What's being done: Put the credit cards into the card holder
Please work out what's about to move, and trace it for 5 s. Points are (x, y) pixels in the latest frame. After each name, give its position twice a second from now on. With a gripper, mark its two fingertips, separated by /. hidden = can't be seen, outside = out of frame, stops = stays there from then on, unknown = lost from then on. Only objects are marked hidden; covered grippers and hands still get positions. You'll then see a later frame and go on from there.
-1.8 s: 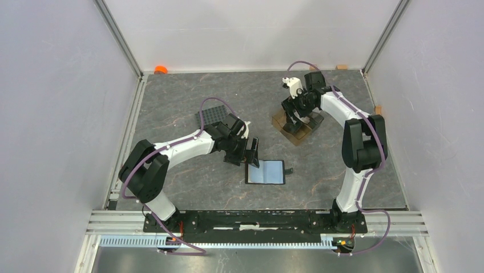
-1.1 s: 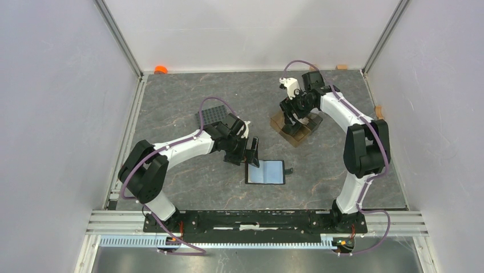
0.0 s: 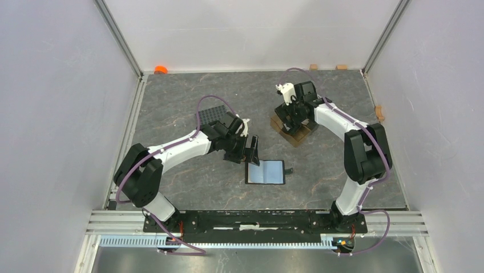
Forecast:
three-compartment plastic card tray: (301, 119) (293, 124) (290, 126) stops
robot's left gripper: (241, 163)/(258, 164) (242, 162)/(258, 164) (241, 162)/(258, 164) (252, 140)/(270, 140) (246, 134)/(264, 133) (245, 133)/(262, 132) (244, 132)/(262, 131) (240, 122)/(258, 121) (219, 128)/(238, 129) (212, 124)/(232, 125) (212, 124)/(231, 125)
robot's right gripper: (285, 125)/(299, 114) (282, 128)/(292, 120) (283, 125)/(287, 122) (284, 125)/(288, 122) (282, 131)/(287, 127) (284, 131)/(286, 129) (284, 127)/(284, 127) (282, 123)/(282, 123) (279, 127)/(283, 124) stops

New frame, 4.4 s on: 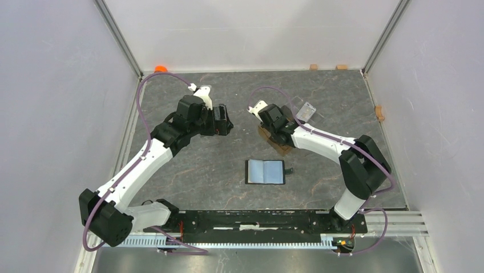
three-compartment plastic card tray: (289, 127) (289, 127) (289, 127) (289, 127) (289, 127) (289, 127) (289, 127) (288, 123) (279, 122) (275, 124) (275, 124)
silver credit card: (306, 112) (306, 112) (306, 112) (306, 112) hidden hidden (306, 112) (307, 117) (299, 122) (295, 128) (296, 130)
robot's left gripper: (212, 124)/(232, 125) (212, 124)/(231, 125) (211, 124)/(231, 125) (212, 124)/(231, 125) (226, 133)/(244, 132) (253, 136)/(270, 131) (261, 132)/(266, 130) (258, 119)/(259, 118) (253, 109)/(254, 110) (245, 112)/(253, 114) (243, 118)/(250, 119)
robot's right gripper: (282, 128)/(286, 124) (284, 127)/(285, 126) (285, 126)/(285, 126) (284, 120)/(288, 117) (294, 121)/(309, 113) (311, 121)/(331, 119) (319, 122)/(339, 122) (315, 132)/(333, 131) (303, 140)/(323, 137) (298, 129)/(314, 129) (294, 127)/(309, 129)

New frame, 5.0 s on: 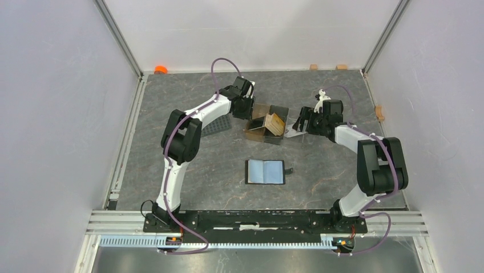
robot's left gripper: (244, 118)/(250, 119) (247, 119)/(248, 119) (247, 119)/(248, 119) (247, 119)/(248, 119) (244, 119)/(249, 119) (235, 111)/(251, 112) (239, 109)/(256, 112) (235, 127)/(253, 130) stops
robot's right gripper: (294, 127)/(309, 129) (301, 125)/(313, 126) (305, 124)/(309, 125) (302, 124)/(307, 125) (306, 124)/(306, 124) (306, 123)/(306, 123) (306, 120)/(307, 120) (294, 131)/(308, 132) (294, 136)/(308, 137) (301, 132)/(307, 133) (303, 131)/(303, 131)

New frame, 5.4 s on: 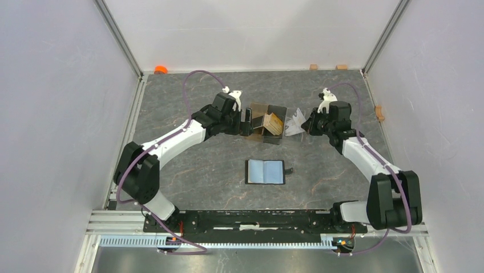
silver credit card: (298, 121) (275, 141) (259, 172) (254, 187) (255, 185) (258, 175) (261, 164) (265, 160) (271, 168) (273, 173) (271, 175)
robot's left gripper: (235, 129)/(253, 131) (244, 134)/(260, 142) (239, 158)/(250, 172) (242, 178)/(248, 193) (248, 195)/(248, 195) (252, 177)/(252, 177) (260, 173)/(260, 173) (246, 172)/(262, 175) (235, 176)/(252, 176) (240, 171)/(252, 172) (245, 170)/(251, 170)
robot's right gripper: (303, 125)/(303, 125) (282, 135)/(282, 135) (267, 175)/(267, 175) (262, 189)/(262, 189) (263, 189)/(264, 183) (265, 179)/(271, 170) (264, 161)/(264, 161) (274, 151)/(274, 151) (278, 167)/(278, 167) (276, 168)/(276, 168) (274, 170)/(274, 170)

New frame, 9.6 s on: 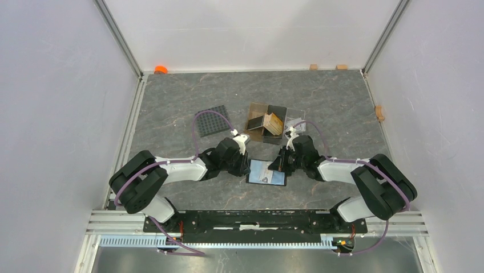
silver credit card: (267, 173) (274, 175) (278, 177) (279, 178) (278, 177) (275, 177) (279, 177) stops
black card holder with blue sleeves: (267, 173) (275, 173) (277, 176) (277, 176) (278, 176) (278, 176) (282, 177) stops
robot's left gripper: (248, 171)/(250, 171) (248, 171)/(250, 171) (249, 172)/(255, 175) (258, 170)/(265, 173) (261, 170)/(263, 171) (262, 170)/(262, 171) (264, 172)/(264, 172) stops
robot's right gripper: (271, 170)/(271, 170) (275, 170)/(281, 171) (283, 174)/(283, 174) (283, 174)/(283, 174) (282, 175)/(282, 175) (278, 173)/(278, 173) (280, 172)/(285, 173) (289, 175)/(297, 176) (287, 178)/(293, 179) (284, 179)/(287, 180) (277, 179)/(280, 179)

